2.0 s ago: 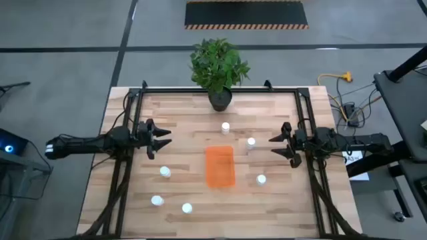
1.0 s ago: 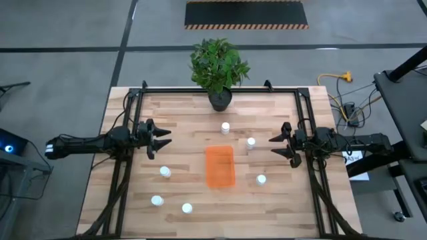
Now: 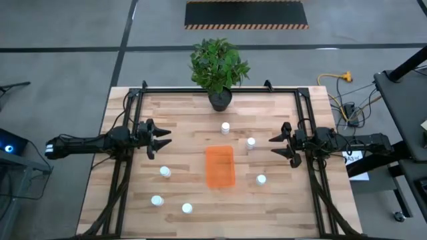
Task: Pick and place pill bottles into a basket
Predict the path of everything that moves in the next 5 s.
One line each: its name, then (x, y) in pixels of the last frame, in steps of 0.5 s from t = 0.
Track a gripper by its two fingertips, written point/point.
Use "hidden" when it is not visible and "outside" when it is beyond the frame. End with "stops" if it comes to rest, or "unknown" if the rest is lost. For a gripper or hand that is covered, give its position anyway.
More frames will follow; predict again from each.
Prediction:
robot's right gripper: (271, 150)/(269, 141) (271, 150)/(269, 141) (271, 150)/(269, 141) (273, 147)/(270, 140) (304, 116)/(297, 112) (376, 103)/(369, 92) outside outside (353, 61)/(344, 48) (291, 120)/(285, 109) (279, 166)/(275, 157)

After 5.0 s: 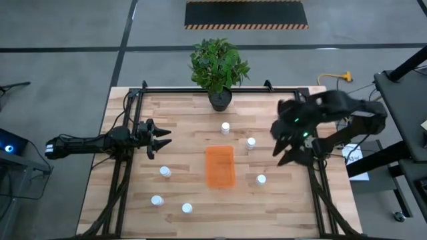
robot's right gripper: (279, 166)/(275, 157) (274, 181)/(271, 172) (264, 184)/(261, 174) (267, 184)/(263, 175) (265, 185)/(262, 176) (263, 187)/(258, 173) stops

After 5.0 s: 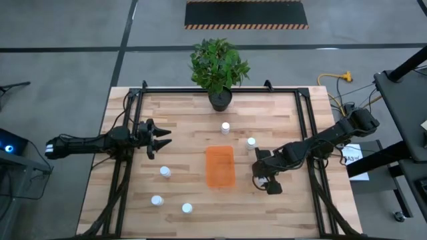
white pill bottle: (262, 180) hidden hidden hidden hidden hidden hidden hidden hidden hidden (228, 178)
robot's right gripper: (261, 186)/(257, 172) (260, 183)/(258, 175) (260, 184)/(258, 178) (257, 177)/(255, 170) (238, 178)/(236, 171) (232, 181)/(230, 174) (226, 181)/(225, 174) (225, 182)/(224, 176) (226, 182)/(224, 176) (227, 184)/(225, 174) (228, 183)/(225, 172)

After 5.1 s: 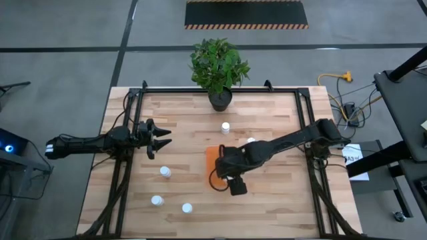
white pill bottle: (251, 143) (251, 143) (251, 143) (251, 143) (251, 143) (251, 143) (251, 143) (251, 142) (250, 139) (240, 146) (232, 160)
robot's right gripper: (227, 182)/(225, 171) (233, 168)/(233, 157) (252, 153)/(254, 142) (251, 148)/(255, 134) (249, 147)/(251, 135) (248, 149)/(250, 137) (248, 147)/(249, 138) (247, 145)/(248, 140) (248, 142)/(249, 136) (238, 149)/(239, 142) (231, 165)/(231, 158)

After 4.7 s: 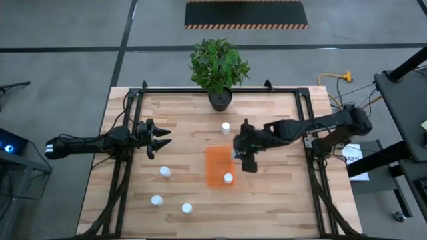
white pill bottle: (236, 153) (230, 165) stops
robot's right gripper: (235, 156)/(235, 149) (228, 167)/(227, 161) (226, 169)/(225, 163) (228, 169)/(228, 162) (229, 170)/(228, 160) (225, 170)/(223, 157) (221, 161)/(221, 150) (221, 143)/(223, 132) (227, 138)/(229, 128) (229, 136)/(230, 125) (226, 135)/(227, 125)

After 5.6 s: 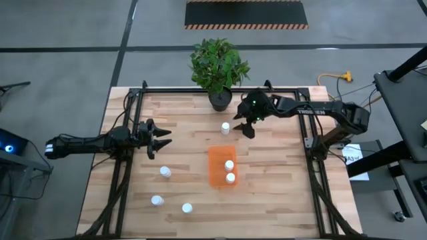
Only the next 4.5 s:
robot's right gripper: (232, 128)/(233, 119) (234, 128)/(234, 119) (233, 128)/(233, 119) (230, 128)/(230, 119) (228, 129)/(228, 120) (226, 129)/(226, 120) (226, 128)/(225, 119) (224, 129)/(224, 120) (223, 132)/(223, 123) (221, 130)/(221, 122)

